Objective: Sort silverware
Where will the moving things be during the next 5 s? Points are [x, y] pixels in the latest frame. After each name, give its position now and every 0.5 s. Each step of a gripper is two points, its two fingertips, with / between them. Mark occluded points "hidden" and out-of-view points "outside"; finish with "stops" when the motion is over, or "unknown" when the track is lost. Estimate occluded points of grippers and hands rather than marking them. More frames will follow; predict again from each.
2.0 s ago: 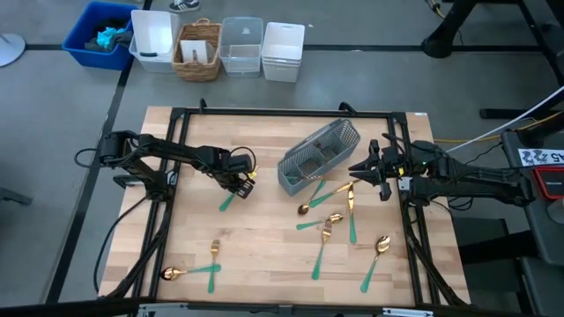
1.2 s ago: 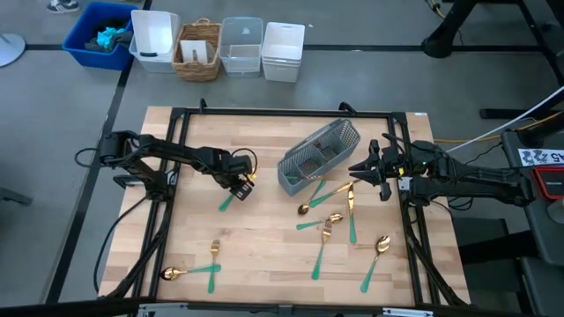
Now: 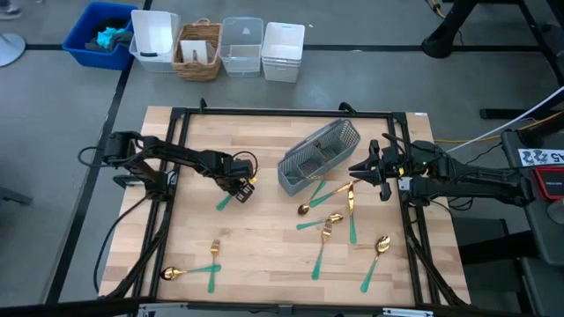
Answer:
gold knife with green handle: [238, 189] [239, 189] [239, 190] [242, 188] [252, 176] [272, 163] [293, 159] [297, 173] [297, 175] [298, 180] [298, 181]
robot's left gripper: [235, 191]/[237, 192] [235, 192]/[237, 193] [236, 192]/[237, 193] [238, 190]/[239, 191] [248, 181]/[250, 182] [275, 156]/[276, 158] [292, 159]/[293, 162] [296, 172]/[296, 174] [296, 174]/[296, 177] [296, 170]/[296, 179] [289, 167]/[290, 174]
robot's right gripper: [350, 174]/[349, 170] [350, 174]/[349, 169] [350, 174]/[349, 169] [350, 174]/[349, 169] [350, 174]/[349, 169] [350, 174]/[349, 169] [350, 174]/[349, 169] [350, 174]/[349, 169] [350, 174]/[349, 170] [349, 177]/[349, 173] [353, 185]/[353, 181]

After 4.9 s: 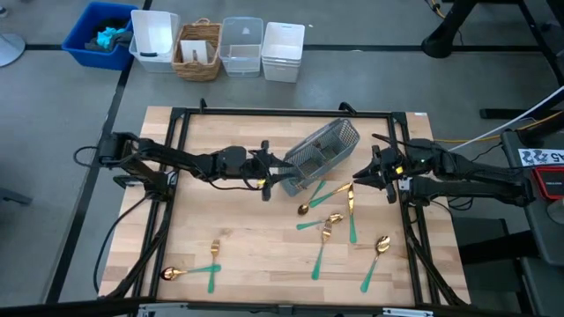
small gold spoon with green handle: [321, 222] [321, 222] [321, 222] [321, 222] [321, 222] [321, 222] [321, 222] [321, 222] [320, 223] [317, 226] [327, 202]
robot's left gripper: [293, 167]/[294, 174] [272, 170]/[274, 176] [263, 179]/[264, 186] [257, 181]/[258, 187] stops
robot's right gripper: [353, 183]/[352, 178] [351, 198]/[352, 195] [350, 206]/[351, 204] [349, 204]/[351, 201] [347, 201]/[349, 199] [348, 211]/[350, 208] [344, 213]/[347, 211] [342, 215]/[344, 213] [337, 219]/[339, 218] [334, 220]/[334, 220] [337, 214]/[337, 214]

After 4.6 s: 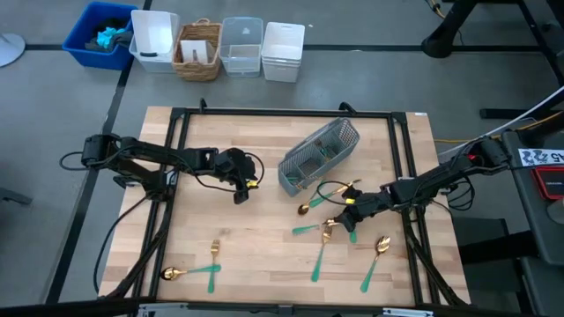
small gold spoon with green handle: [316, 226] [329, 195] [342, 165] [340, 153] [327, 154] [316, 155] stops
robot's left gripper: [257, 180]/[258, 187] [257, 180]/[258, 186] [259, 179]/[260, 185] [260, 179]/[260, 185] [253, 186]/[254, 191] [225, 223]/[228, 225] [207, 241]/[214, 242] [207, 252]/[214, 253] [212, 256]/[219, 257] stops
robot's right gripper: [334, 220]/[334, 220] [339, 209]/[339, 209] [364, 162]/[364, 162] [358, 148]/[359, 147] [337, 148]/[337, 148] [326, 154]/[326, 154] [325, 157]/[324, 154] [326, 153]/[326, 147] [328, 150]/[327, 144] stops

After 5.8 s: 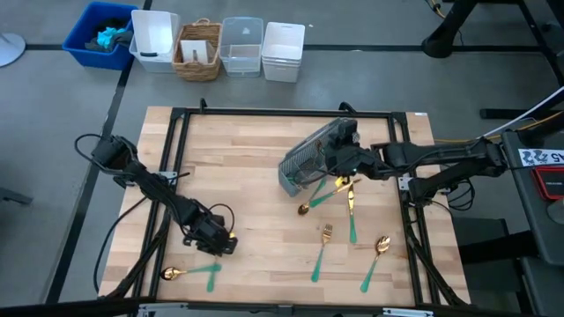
small gold fork with green handle: [214, 265] [240, 252] [266, 193] [294, 138] [317, 129] [323, 137] [323, 147] [323, 149] stops
robot's left gripper: [217, 254]/[220, 255] [241, 242]/[244, 243] [280, 192]/[280, 193] [289, 121]/[289, 125] [318, 114]/[319, 118] [326, 134]/[327, 139] [327, 137]/[328, 142] [326, 131]/[328, 143] [320, 127]/[322, 138] [290, 138]/[292, 148] [285, 146]/[286, 156]
robot's right gripper: [329, 141]/[330, 135] [336, 136]/[337, 129] [351, 127]/[355, 120] [351, 144]/[354, 138] [353, 156]/[356, 150] [354, 158]/[358, 153] [361, 172]/[365, 167] [362, 178]/[366, 174] [357, 193]/[361, 190] [361, 211]/[365, 209] [378, 228]/[380, 223]

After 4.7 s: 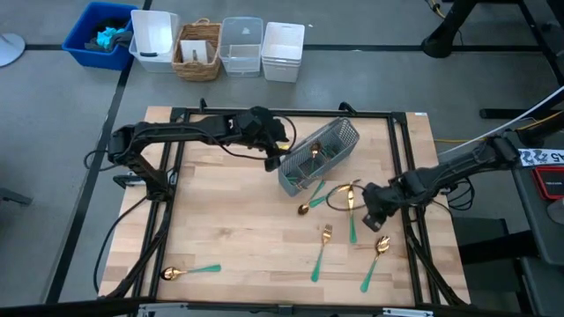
large gold spoon with green handle: [375, 262] [375, 262] [375, 259] [376, 262] [368, 275] [368, 275] [366, 275] [366, 276] [364, 275] [361, 273] [358, 272]
robot's left gripper: [287, 141]/[289, 151] [284, 150]/[286, 160] [285, 151]/[287, 161] [286, 153]/[288, 163] [286, 153]/[288, 163] [286, 153]/[288, 163] [286, 153]/[287, 163] [286, 153]/[287, 163] [286, 153]/[287, 163] [286, 153]/[287, 163] [282, 152]/[283, 162]
robot's right gripper: [371, 220]/[375, 216] [381, 233]/[384, 228] [383, 235]/[385, 230] [381, 241]/[383, 235] [378, 251]/[380, 246] [378, 251]/[379, 246] [378, 248]/[378, 248] [378, 249]/[379, 247] [379, 251]/[380, 247] [379, 251]/[380, 248] [376, 250]/[377, 250]

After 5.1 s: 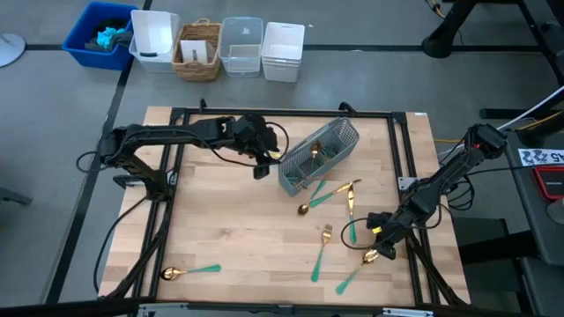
large gold spoon with green handle: [358, 271] [349, 259] [344, 231] [342, 185] [338, 156] [324, 158] [313, 163] stops
robot's left gripper: [278, 151]/[279, 162] [266, 156]/[267, 166] [261, 158]/[263, 167] [263, 156]/[265, 166] [263, 156]/[265, 166] [263, 156]/[265, 166] [260, 165]/[262, 174] [223, 219]/[226, 228] [198, 247]/[202, 257] [185, 261]/[188, 270] [185, 262]/[186, 273]
robot's right gripper: [373, 248]/[373, 248] [364, 241]/[364, 241] [366, 218]/[366, 218] [369, 170]/[369, 170] [373, 144]/[373, 144] [342, 146]/[342, 146] [324, 154]/[323, 152] [322, 154]/[320, 149] stops

